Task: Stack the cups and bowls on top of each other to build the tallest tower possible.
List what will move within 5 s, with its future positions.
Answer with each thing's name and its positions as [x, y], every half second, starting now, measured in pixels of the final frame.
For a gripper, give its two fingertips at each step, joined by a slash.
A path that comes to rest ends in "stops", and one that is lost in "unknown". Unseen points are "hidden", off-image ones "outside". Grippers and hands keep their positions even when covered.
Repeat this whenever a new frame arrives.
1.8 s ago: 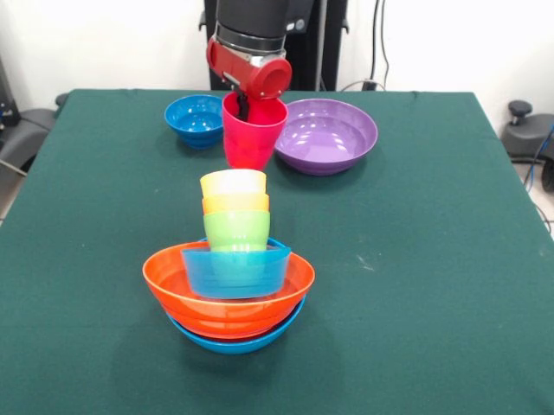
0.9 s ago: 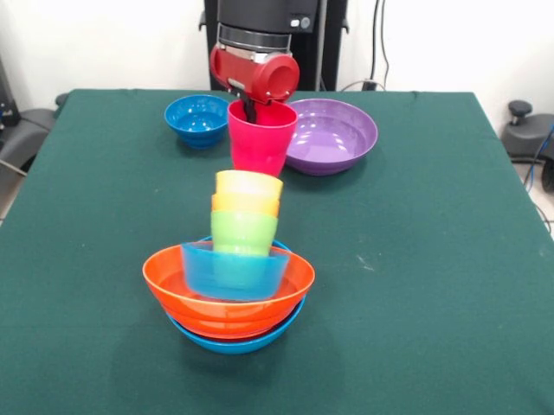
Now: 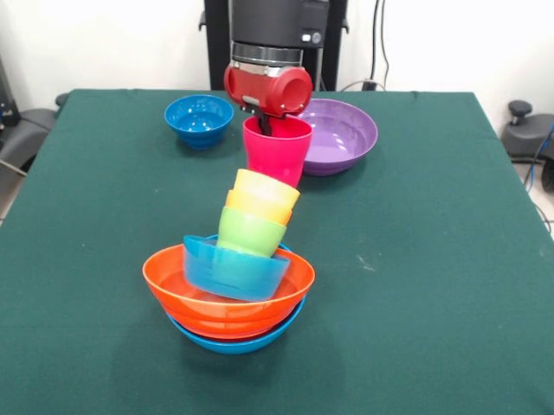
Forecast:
pink cup: [276, 152] [293, 149] [291, 138] [293, 131] [267, 134] [252, 135] [239, 149] [225, 162] [257, 160] [281, 150] [304, 156]
yellow cup: [258, 205] [259, 205] [256, 204] [256, 204] [254, 204] [249, 204] [233, 204] [224, 208] [246, 211] [254, 209] [240, 204]
orange cup: [252, 224] [253, 224] [250, 224] [250, 224] [249, 224] [245, 224] [233, 226] [226, 228] [244, 231] [249, 229] [238, 226]
green cup: [245, 246] [246, 246] [244, 246] [244, 246] [243, 246] [241, 246] [232, 247] [229, 250] [241, 253] [244, 250] [236, 246]
gripper: [259, 168]/[259, 168] [275, 160]/[275, 160] [265, 148]/[265, 148] [277, 138]/[277, 138] [242, 143]/[242, 143] [229, 145]/[229, 145] [219, 163]/[219, 163] [207, 178]/[207, 178] [242, 179]/[242, 179] [263, 165]/[263, 165] [284, 151]/[284, 151]

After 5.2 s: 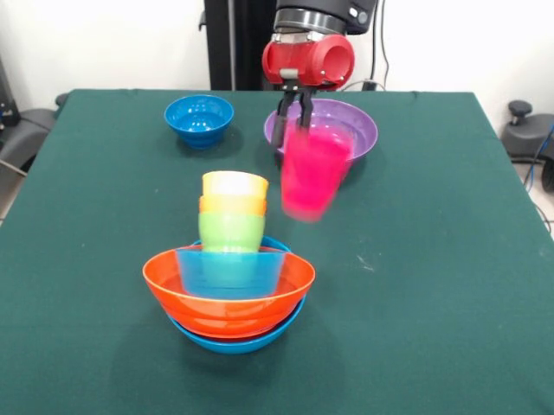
pink cup: [313, 171] [331, 244] stops
gripper: [293, 148]/[285, 146] [284, 135]/[264, 127] [257, 138]/[240, 129] [320, 111]/[301, 94] [365, 47]/[345, 28] [371, 54]/[349, 36] [381, 75]/[358, 58] [379, 97]/[356, 80] [349, 136]/[327, 120] [336, 160]/[315, 143] [343, 164]/[323, 148]

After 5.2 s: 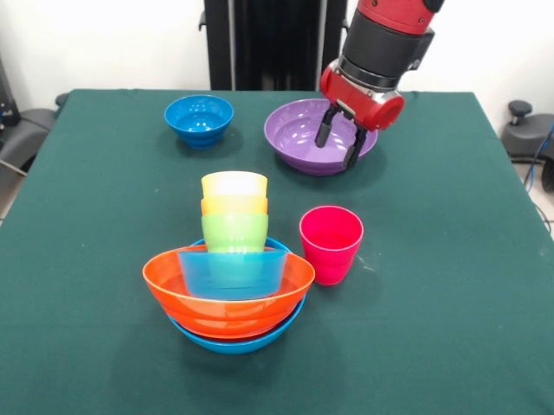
gripper: [344, 166]/[324, 150] [346, 170]/[327, 153] [353, 179]/[333, 161] [353, 192]/[333, 174] [346, 199]/[327, 180] [335, 200]/[317, 182] [330, 204]/[313, 185] [330, 214]/[313, 195] [332, 209]/[314, 189] [348, 192]/[329, 171] [352, 205]/[331, 183]

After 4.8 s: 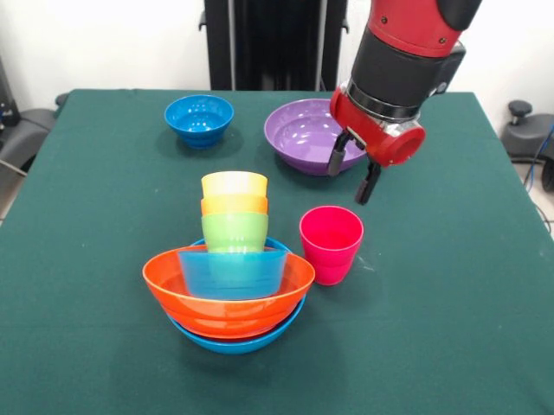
pink cup: [331, 244] [331, 244] [331, 244] [331, 244] [329, 242] [330, 239] [338, 237] [339, 236] [347, 223] [351, 197] [349, 172]
gripper: [355, 201]/[335, 180] [345, 210]/[324, 188] [334, 216]/[314, 193] [324, 228]/[306, 205] [316, 240]/[299, 217] [312, 231]/[311, 229] [318, 229]/[318, 229] [317, 228]/[317, 228] [324, 219]/[324, 219] [329, 190]/[329, 190] [324, 164]/[324, 164]

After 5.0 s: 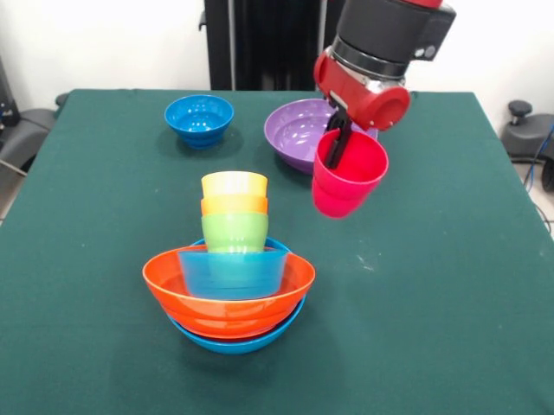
pink cup: [349, 172] [333, 150] [326, 137] [316, 134] [301, 124] [277, 128] [284, 125] [306, 121] [309, 119] [305, 115] [305, 104]
gripper: [324, 164]/[324, 164] [312, 142]/[312, 142] [308, 131]/[308, 131] [299, 126]/[299, 126] [285, 119]/[285, 119] [262, 125]/[262, 125] [273, 122]/[273, 122] [296, 119]/[296, 119] [299, 122]/[299, 122] [292, 121]/[292, 121] [293, 110]/[293, 110]

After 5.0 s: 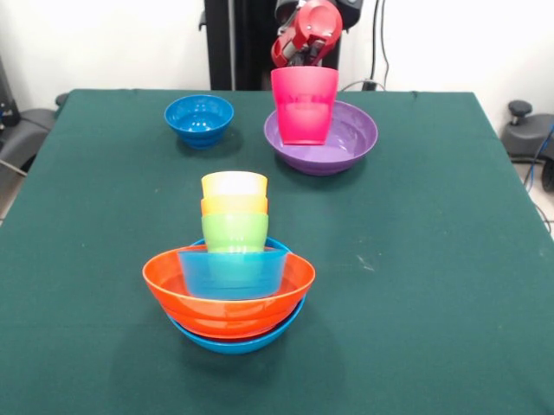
pink cup: [305, 104] [302, 107] [288, 105] [261, 96] [234, 88] [221, 91] [226, 105] [227, 120] [226, 129] [225, 133] [234, 137]
gripper: [293, 110]/[293, 110] [291, 113]/[291, 113] [279, 110]/[279, 110] [252, 100]/[252, 100] [230, 93]/[230, 93] [213, 92]/[213, 92] [219, 108]/[219, 108] [221, 123]/[221, 123] [219, 133]/[219, 133] [217, 138]/[217, 138] [227, 143]/[227, 143]

